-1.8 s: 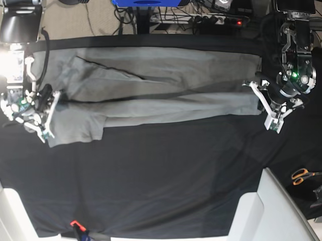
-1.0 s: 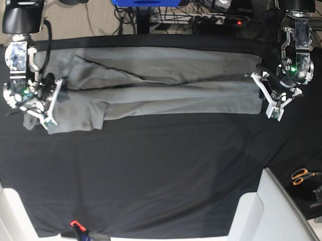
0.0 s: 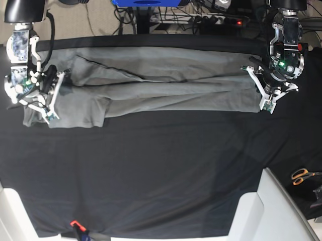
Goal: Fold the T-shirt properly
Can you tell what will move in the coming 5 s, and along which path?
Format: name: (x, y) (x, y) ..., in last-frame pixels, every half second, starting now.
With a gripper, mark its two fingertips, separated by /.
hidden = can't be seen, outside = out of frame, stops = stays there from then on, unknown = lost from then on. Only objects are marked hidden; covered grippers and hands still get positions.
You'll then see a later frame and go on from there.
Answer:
robot's right gripper: (53, 93)/(52, 93) (43, 97)/(30, 99) (36, 118)/(25, 116) (38, 123)/(26, 120) (40, 124)/(34, 123) (33, 122)/(32, 122) (27, 123)/(26, 122) (23, 120)/(21, 119) (12, 132)/(0, 128) (50, 117)/(37, 116) (48, 106)/(47, 106)

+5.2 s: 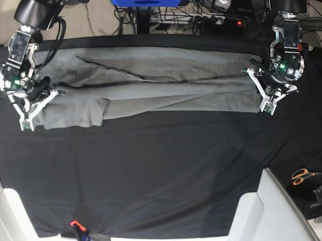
robot's left gripper: (261, 93)/(260, 93) (261, 93)/(260, 93) (261, 93)/(260, 93) (261, 93)/(260, 93) (261, 93)/(260, 93) (261, 96)/(260, 96) (275, 109)/(254, 102) (281, 86)/(257, 81) (265, 86)/(244, 86) (250, 90)/(231, 90) (251, 96)/(250, 96)
robot's right gripper: (44, 109)/(43, 108) (41, 101)/(40, 101) (40, 105)/(40, 105) (47, 90)/(46, 90) (40, 91)/(36, 91) (34, 99)/(20, 96) (35, 101)/(21, 97) (31, 106)/(17, 102) (30, 105)/(16, 101) (29, 104)/(15, 100) (31, 99)/(16, 96)

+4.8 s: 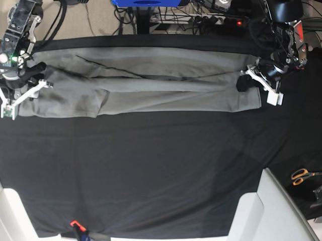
grey T-shirt: (140, 81) (140, 83) (138, 84) (131, 83) (130, 83) (130, 83) (130, 83) (130, 83) (130, 83) (130, 83) (121, 85)
robot's left gripper: (240, 89)/(239, 89) (270, 105)/(268, 105) (220, 103)/(219, 103) (176, 95)/(175, 95) (165, 96)/(163, 96) (162, 96)/(161, 96) (142, 104)/(114, 101) (204, 102)/(201, 102) (272, 72)/(272, 72) stops
robot's right gripper: (30, 101)/(16, 98) (33, 97)/(19, 94) (33, 97)/(19, 93) (33, 97)/(19, 93) (33, 97)/(19, 93) (32, 97)/(18, 94) (32, 97)/(18, 94) (37, 105)/(23, 103) (26, 86)/(13, 75) (53, 87)/(41, 78) (76, 88)/(65, 83)

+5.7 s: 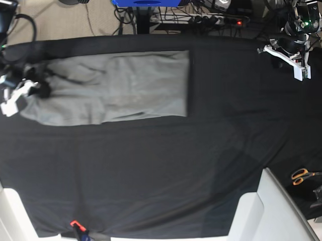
grey T-shirt: (108, 87) (110, 89) (120, 88) (132, 87) (135, 87) (135, 87) (137, 86) (138, 83) stops
robot's left gripper: (275, 66)/(275, 66) (275, 67)/(275, 67) (275, 67)/(275, 67) (276, 67)/(276, 67) (276, 67)/(276, 67) (276, 67)/(276, 67) (279, 65)/(279, 65) (277, 65)/(277, 65) (278, 68)/(278, 68) (277, 67)/(277, 67) (258, 67)/(258, 67)
robot's right gripper: (46, 98)/(45, 98) (54, 103)/(52, 103) (93, 96)/(91, 97) (126, 91)/(124, 92) (146, 84)/(143, 86) (147, 84)/(145, 86) (167, 82)/(150, 89) (187, 83)/(168, 95) (145, 108)/(140, 112) (167, 88)/(166, 88) (165, 99)/(164, 100)

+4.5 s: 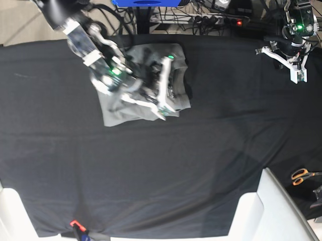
grey T-shirt: (140, 83) (140, 83) (140, 83) (140, 83) (143, 84) (158, 93) (158, 110) (146, 113) (147, 116) (143, 119) (141, 124)
robot's left gripper: (277, 67)/(277, 67) (258, 67)/(258, 67) (227, 93)/(208, 92) (191, 78)/(173, 74) (162, 89)/(147, 86) (180, 99)/(177, 98) (178, 125)/(176, 121) (144, 132)/(143, 127) (148, 132)/(147, 127) (138, 131)/(138, 126) (137, 144)/(137, 128)
robot's right gripper: (167, 88)/(166, 88) (165, 99)/(164, 100) (107, 102)/(106, 102) (105, 96)/(104, 96) (80, 101)/(80, 102) (58, 99)/(57, 99) (65, 97)/(65, 97) stops

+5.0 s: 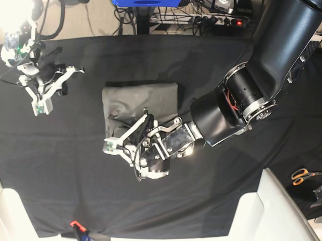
robot's left gripper: (137, 144)/(137, 128) (129, 192)/(129, 158) (158, 129)/(158, 129) (162, 93)/(162, 92) (198, 125)/(198, 125) (281, 62)/(281, 62) (279, 65)/(279, 65) (279, 65)/(279, 65) (279, 65)/(279, 65) (278, 65)/(278, 65) (244, 35)/(243, 35)
robot's right gripper: (65, 96)/(64, 96) (65, 96)/(65, 96) (65, 97)/(64, 97) (64, 95)/(64, 95) (82, 102)/(82, 102) (118, 110)/(117, 111) (97, 105)/(97, 105) (98, 119)/(98, 119) (117, 112)/(117, 112) (107, 105)/(107, 105) (80, 70)/(80, 70)

